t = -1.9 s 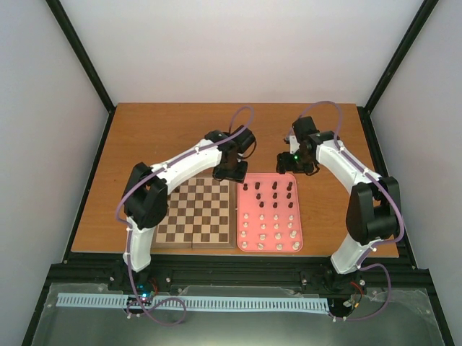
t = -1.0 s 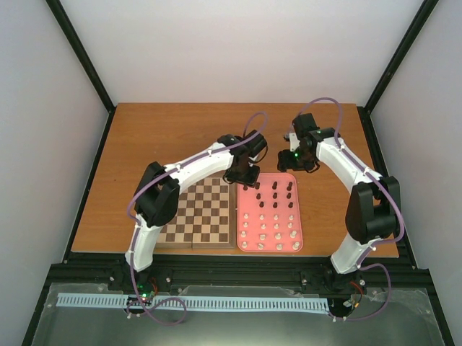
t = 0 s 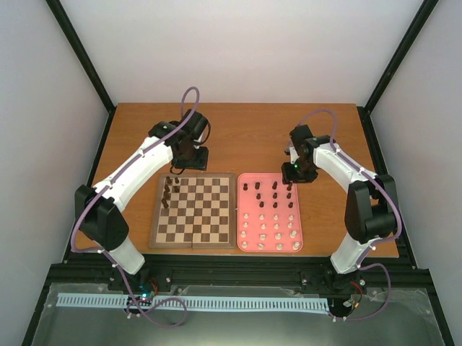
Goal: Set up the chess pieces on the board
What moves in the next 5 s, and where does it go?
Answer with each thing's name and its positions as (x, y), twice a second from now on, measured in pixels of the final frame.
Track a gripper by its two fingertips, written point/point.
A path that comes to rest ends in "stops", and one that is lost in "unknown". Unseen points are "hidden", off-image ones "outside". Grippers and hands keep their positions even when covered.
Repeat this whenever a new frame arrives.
tall dark chess king: (289, 186) (289, 186) (289, 186) (291, 183) hidden hidden hidden hidden (190, 206) stops
robot's left gripper: (189, 164)/(203, 165) (186, 163)/(200, 165) (186, 163)/(200, 165) (185, 163)/(199, 164) (146, 158)/(162, 155) (126, 169)/(147, 162) (126, 168)/(147, 161) (127, 168)/(148, 160) (132, 167)/(151, 160) (169, 196)/(187, 194) (182, 205)/(195, 203)
robot's right gripper: (284, 183)/(297, 182) (284, 190)/(295, 189) (287, 187)/(293, 187) (291, 184)/(293, 184) (264, 162)/(266, 161) (201, 194)/(202, 193) (190, 207)/(191, 206) (187, 210)/(194, 204) (185, 202)/(198, 192) (240, 170)/(255, 164) (249, 171)/(264, 166)

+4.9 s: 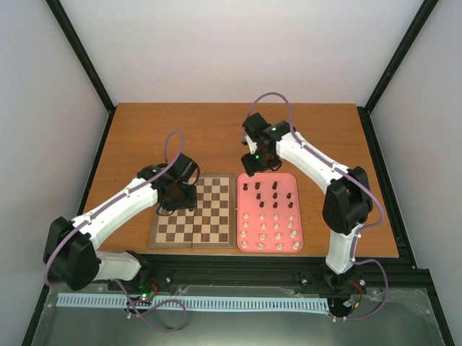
robot's left gripper: (182, 204)/(195, 203) (185, 209)/(195, 208) (188, 208)/(192, 208) (188, 204)/(189, 204) (162, 221)/(163, 220) (160, 219)/(161, 218) (164, 215)/(165, 215) (163, 214)/(164, 214) (163, 212)/(164, 212) stops
robot's right gripper: (248, 173)/(263, 167) (255, 170)/(271, 165) (256, 170)/(272, 165) (256, 170)/(272, 165) (255, 171)/(270, 167) stops

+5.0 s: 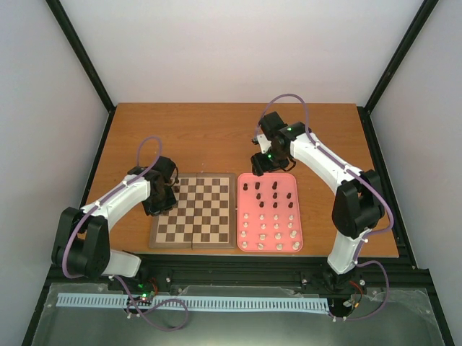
robot's left gripper: (163, 211)/(165, 210) (162, 210)/(166, 209) (162, 211)/(166, 210) (165, 211)/(165, 211) (165, 212)/(165, 212) (160, 214)/(168, 210) (148, 204)/(157, 199) (151, 200)/(158, 194) (152, 207)/(159, 201) (153, 214)/(160, 207) (153, 215)/(159, 209)

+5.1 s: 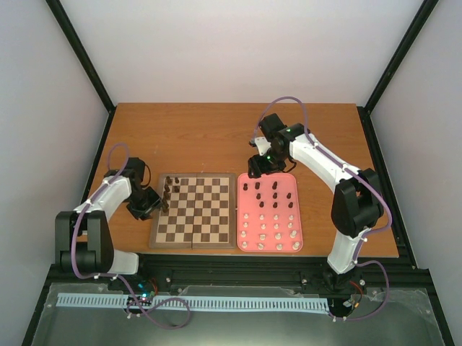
robot's left gripper: (151, 216)/(158, 210) (148, 217)/(155, 210) (150, 214)/(157, 208) (152, 212)/(159, 206) (153, 211)/(159, 205) (152, 208)/(158, 202) (146, 203)/(153, 197) (120, 168)/(140, 151) (118, 157)/(140, 141) (116, 153)/(140, 138) (114, 153)/(138, 137)
robot's right gripper: (250, 176)/(264, 172) (248, 177)/(262, 173) (248, 178)/(261, 174) (247, 178)/(261, 175) (247, 178)/(261, 175) (247, 179)/(261, 175) (241, 180)/(254, 176) (204, 180)/(217, 175) (169, 195)/(181, 189) (163, 198)/(171, 194) (162, 199)/(170, 195)

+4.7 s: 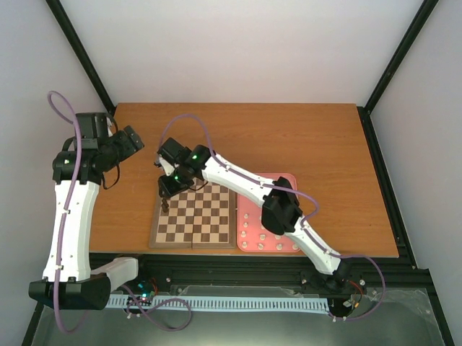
robot's right gripper: (161, 196)/(169, 193) (162, 201)/(170, 197) (159, 202)/(167, 199) (159, 203)/(166, 199) (161, 202)/(166, 200) (161, 202)/(165, 200) (161, 200)/(164, 198) (160, 199)/(164, 197) (160, 200)/(166, 197) (158, 203)/(170, 196) (171, 185)/(192, 173)

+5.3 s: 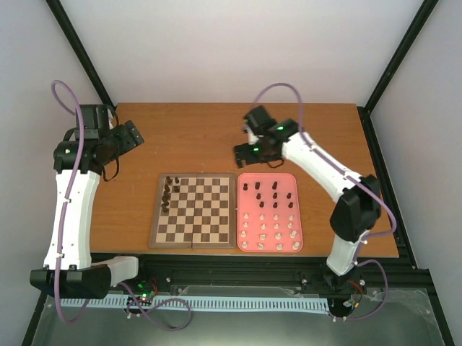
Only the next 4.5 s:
robot's right gripper: (235, 163)/(261, 158) (272, 179)/(284, 178) (269, 189)/(280, 188) (270, 187)/(278, 187) (275, 184)/(276, 184) (248, 164)/(250, 164) (198, 202)/(199, 201) (171, 210)/(173, 209) (166, 217)/(168, 216) (164, 219)/(165, 218)

